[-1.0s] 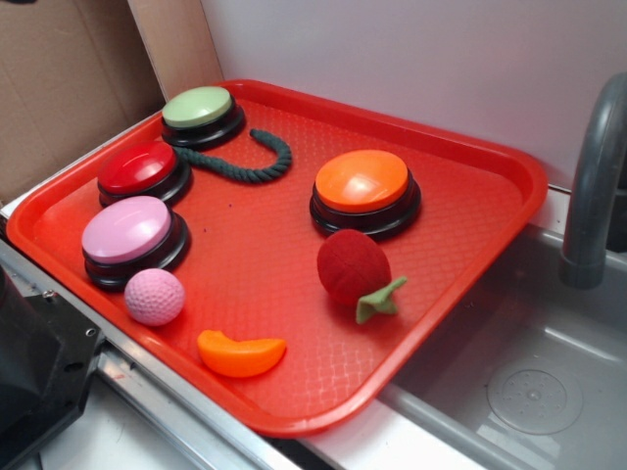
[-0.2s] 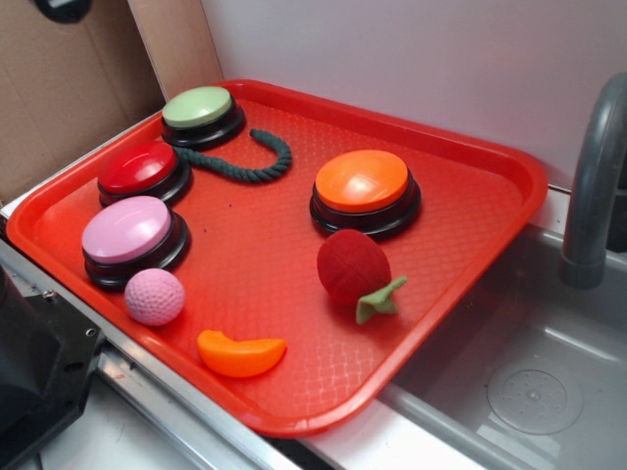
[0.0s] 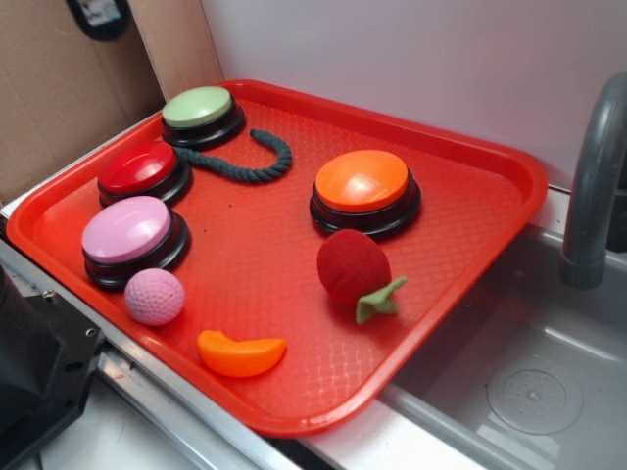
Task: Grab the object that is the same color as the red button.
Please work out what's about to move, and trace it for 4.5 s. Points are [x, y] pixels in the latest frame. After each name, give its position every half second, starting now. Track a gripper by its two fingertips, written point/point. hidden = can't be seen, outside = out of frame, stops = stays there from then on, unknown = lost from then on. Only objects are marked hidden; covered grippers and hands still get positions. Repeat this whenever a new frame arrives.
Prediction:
red plush strawberry: [357, 273] [357, 273] [357, 273] [357, 273] [357, 273] [355, 274] [346, 275] [328, 243] [274, 139] [187, 64]
robot's right gripper: outside/[121, 28] [246, 7]/[220, 58] [337, 52]/[288, 109] [408, 138]/[347, 196] [430, 208]/[362, 258] [389, 265]/[320, 310] [377, 285]/[325, 317] [360, 260]/[322, 288] [306, 153]/[291, 180] [192, 65]/[199, 87]

